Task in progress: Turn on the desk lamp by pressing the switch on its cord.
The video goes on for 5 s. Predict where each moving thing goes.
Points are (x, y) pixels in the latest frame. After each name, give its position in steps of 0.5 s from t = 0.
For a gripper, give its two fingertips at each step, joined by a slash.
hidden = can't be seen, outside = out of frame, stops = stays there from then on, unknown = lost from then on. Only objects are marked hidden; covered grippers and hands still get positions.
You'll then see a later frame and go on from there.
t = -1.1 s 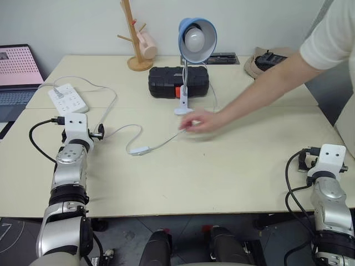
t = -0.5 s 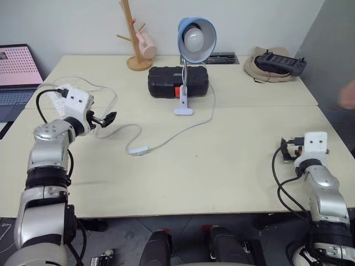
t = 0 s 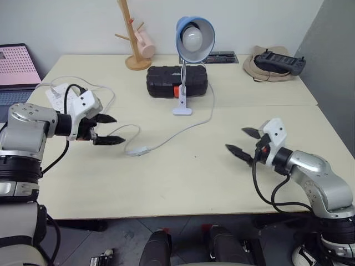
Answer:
white inline cord switch: (139, 151) (140, 150) (142, 149) (144, 149) (180, 134) (215, 120) (216, 123) (217, 125) (211, 129) (200, 135) (190, 141)
left gripper: (125, 140)/(117, 121) (129, 150)/(124, 134) (134, 152)/(131, 140) (139, 154)/(138, 146) (178, 142)/(176, 137) (215, 132)/(213, 130) (216, 135)/(214, 133) (217, 137)/(215, 136) (210, 140)/(208, 137) (198, 143)/(196, 138) (186, 146)/(185, 139)
right gripper: (225, 145)/(241, 129) (212, 157)/(225, 139) (209, 161)/(222, 143) (205, 165)/(219, 146) (211, 146)/(219, 139) (216, 127)/(219, 130) (214, 127)/(217, 130) (212, 127)/(216, 129) (214, 134)/(221, 132) (218, 144)/(231, 138) (222, 154)/(241, 143)

